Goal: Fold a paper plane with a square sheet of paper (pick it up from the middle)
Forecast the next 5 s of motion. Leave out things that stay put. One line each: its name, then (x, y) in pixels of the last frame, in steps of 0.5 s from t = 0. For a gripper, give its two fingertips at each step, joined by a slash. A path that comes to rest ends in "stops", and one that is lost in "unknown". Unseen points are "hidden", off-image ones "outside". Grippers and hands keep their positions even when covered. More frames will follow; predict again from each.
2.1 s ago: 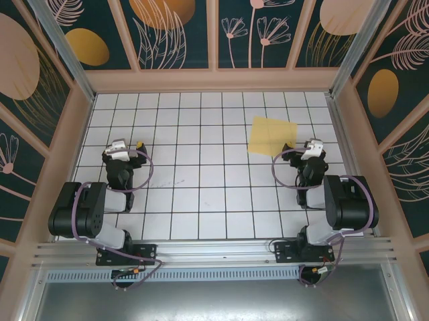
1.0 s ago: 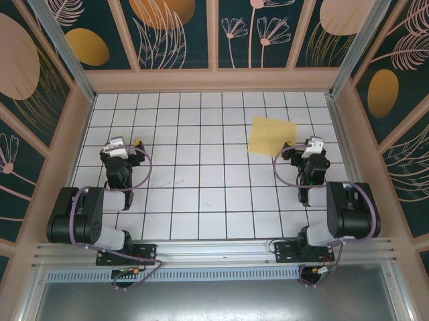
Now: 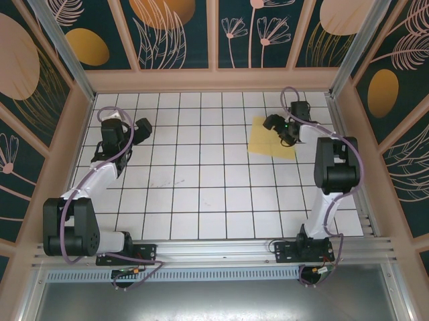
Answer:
yellow square paper sheet: (272, 137) (269, 139) (253, 169) (249, 175) (249, 175) (250, 175) (237, 167) (217, 155) (213, 157) (213, 159) (215, 164)
robot's left gripper: (126, 133)/(145, 123) (130, 135)/(148, 125) (136, 143)/(153, 132) (140, 144)/(156, 133) (143, 146)/(158, 135) (144, 147)/(159, 135) (150, 150)/(164, 139) (182, 160)/(190, 151) (196, 161)/(202, 152) (201, 156)/(204, 151) (206, 155)/(206, 155)
robot's right gripper: (267, 125)/(281, 135) (251, 131)/(266, 139) (227, 172)/(246, 173) (239, 169)/(261, 169) (239, 176)/(260, 174) (243, 176)/(260, 174) (237, 170)/(243, 170) (218, 152)/(221, 155) (216, 154)/(219, 159) (215, 155)/(219, 161) (218, 161)/(226, 169)

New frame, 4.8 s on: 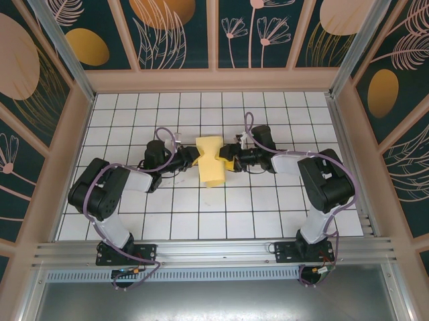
yellow square paper sheet: (212, 161) (219, 168) (220, 170) (222, 171) stops
robot's left gripper: (202, 154)/(203, 152) (211, 158)/(211, 158) (213, 161)/(214, 161) (210, 164)/(214, 161) (198, 157)/(208, 151) (190, 157)/(207, 149) (198, 157)/(211, 152) (207, 160)/(214, 157) (215, 165)/(219, 163) (217, 165)/(220, 164) (217, 168)/(217, 168)
robot's right gripper: (216, 157)/(220, 164) (222, 164)/(234, 172) (224, 164)/(235, 170) (227, 169)/(236, 173) (229, 171)/(237, 174) stops

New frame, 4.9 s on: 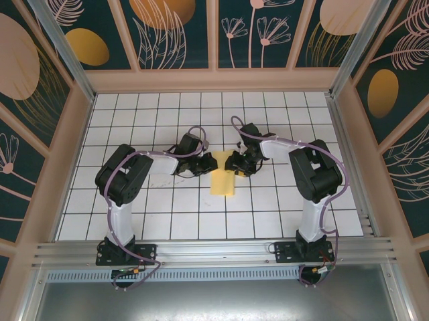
robot's right gripper: (229, 173)/(238, 176) (228, 172)/(238, 175) (233, 158)/(233, 158) (223, 170)/(223, 170) (240, 172)/(240, 172) (226, 165)/(226, 165) (239, 160)/(239, 160) (231, 158)/(231, 158) (237, 150)/(237, 150) (230, 178)/(230, 178) (235, 176)/(235, 176)

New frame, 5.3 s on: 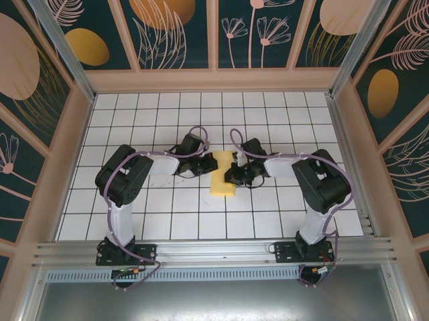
yellow square paper sheet: (224, 173) (224, 173) (224, 173) (224, 173) (224, 173) (224, 173) (219, 171) (219, 171) (212, 167) stops
robot's left gripper: (216, 169)/(216, 169) (216, 170)/(216, 169) (216, 169)/(216, 169) (216, 169)/(216, 169) (216, 169)/(216, 169) (216, 169)/(216, 169) (211, 166)/(216, 164) (192, 160)/(202, 154) (191, 170)/(201, 164) (212, 165)/(213, 165) (217, 173)/(218, 172)
robot's right gripper: (225, 181)/(225, 181) (232, 192)/(232, 192) (232, 180)/(232, 180) (230, 189)/(230, 189) (233, 170)/(233, 170) (236, 160)/(236, 160) (230, 157)/(231, 157) (223, 174)/(225, 175) (217, 169)/(218, 169) (224, 156)/(224, 156) (220, 156)/(220, 156)

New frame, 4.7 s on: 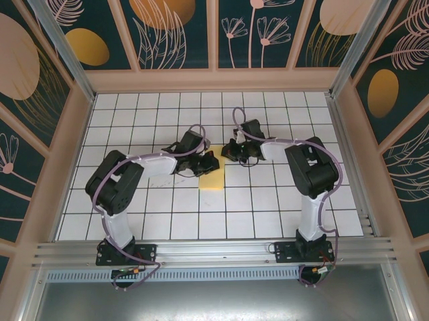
robot's left gripper: (218, 167)/(219, 167) (217, 174)/(217, 173) (217, 174)/(217, 174) (215, 165)/(216, 165) (212, 168)/(213, 168) (212, 169)/(212, 168) (212, 169)/(213, 168) (203, 158)/(211, 152) (190, 174)/(202, 167) (195, 178)/(206, 172) (198, 185)/(208, 179)
robot's right gripper: (221, 155)/(221, 155) (221, 156)/(221, 156) (226, 145)/(226, 145) (223, 160)/(223, 160) (220, 170)/(220, 170) (220, 179)/(220, 179) (225, 189)/(225, 189) (223, 163)/(223, 163) stops

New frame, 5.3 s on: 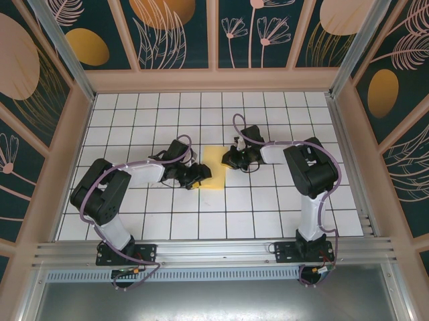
robot's left gripper: (202, 184)/(211, 178) (204, 178)/(212, 173) (205, 179)/(211, 175) (204, 183)/(208, 180) (209, 179)/(214, 175) (213, 176)/(219, 171) (213, 175)/(217, 172) (214, 175)/(216, 173) (214, 174)/(215, 173) (216, 168)/(218, 167) (218, 170)/(220, 169)
robot's right gripper: (223, 163)/(223, 164) (223, 164)/(224, 164) (224, 164)/(224, 165) (220, 175)/(220, 175) (221, 178)/(221, 178) (221, 177)/(221, 177) (223, 166)/(228, 169) (219, 171)/(224, 173) (221, 171)/(221, 171) (225, 171)/(225, 171) (226, 170)/(226, 170)

